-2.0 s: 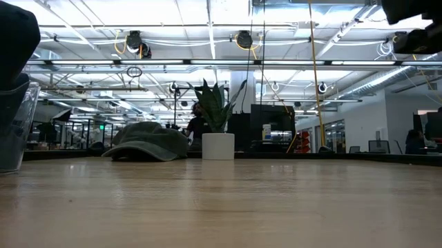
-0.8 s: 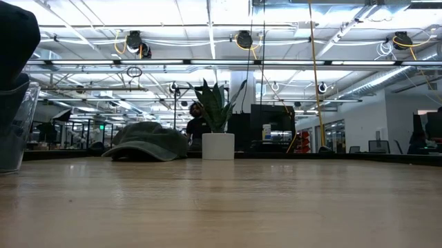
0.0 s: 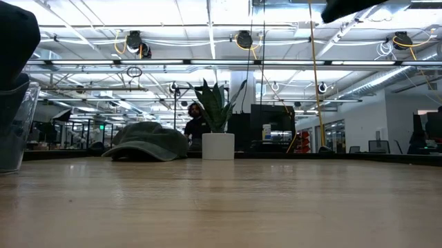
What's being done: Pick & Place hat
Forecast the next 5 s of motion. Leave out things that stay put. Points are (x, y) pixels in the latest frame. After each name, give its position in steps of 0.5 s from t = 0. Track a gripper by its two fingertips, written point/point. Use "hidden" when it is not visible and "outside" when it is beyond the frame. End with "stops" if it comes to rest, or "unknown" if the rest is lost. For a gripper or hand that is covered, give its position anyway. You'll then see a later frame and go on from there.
robot's left gripper: outside outside outside outside (142, 2)/outside (152, 36)/(164, 39) (146, 101)/(151, 102) (156, 116)/(156, 116) (143, 120)/(146, 123) (145, 120)/(146, 123) (148, 121)/(148, 121)
robot's right gripper: (333, 17)/(333, 17) outside outside outside outside outside outside outside outside stops

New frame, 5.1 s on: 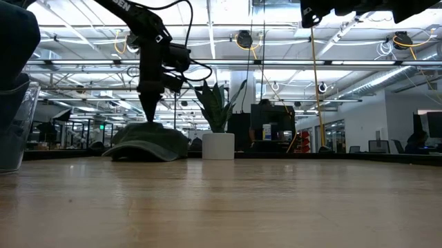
dark green baseball cap: (146, 141) (147, 142) (147, 142) (147, 142) (147, 143) (150, 135) (156, 116) (170, 63) (189, 51) (208, 38) (212, 40)
robot's left gripper: (151, 122)/(151, 123) (149, 123)/(149, 126) (152, 124)/(153, 127) (153, 128)/(154, 131) (150, 130)/(150, 134) (150, 132)/(150, 132) (160, 93)/(160, 93) (165, 38)/(165, 38) outside (203, 10)/(203, 10) (204, 10)/(204, 10)
robot's right gripper: outside outside outside outside outside outside outside outside outside (276, 15)/(275, 17) outside/(258, 19)

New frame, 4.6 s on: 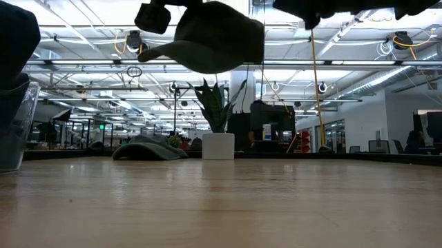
dark green baseball cap: (208, 38) (213, 40) (217, 40) (218, 39) (220, 39) (217, 37) (228, 32) (273, 14) (359, 3) (434, 10) hidden
robot's left gripper: (203, 10)/(203, 10) (205, 11)/(205, 11) (207, 8)/(207, 9) (207, 9)/(207, 9) (207, 10)/(207, 10) (207, 9)/(207, 10) (215, 13)/(214, 15) outside outside outside outside
robot's right gripper: (275, 4)/(274, 8) outside/(253, 20) (238, 21)/(234, 45) outside/(228, 21) outside outside/(213, 9) outside outside outside outside outside

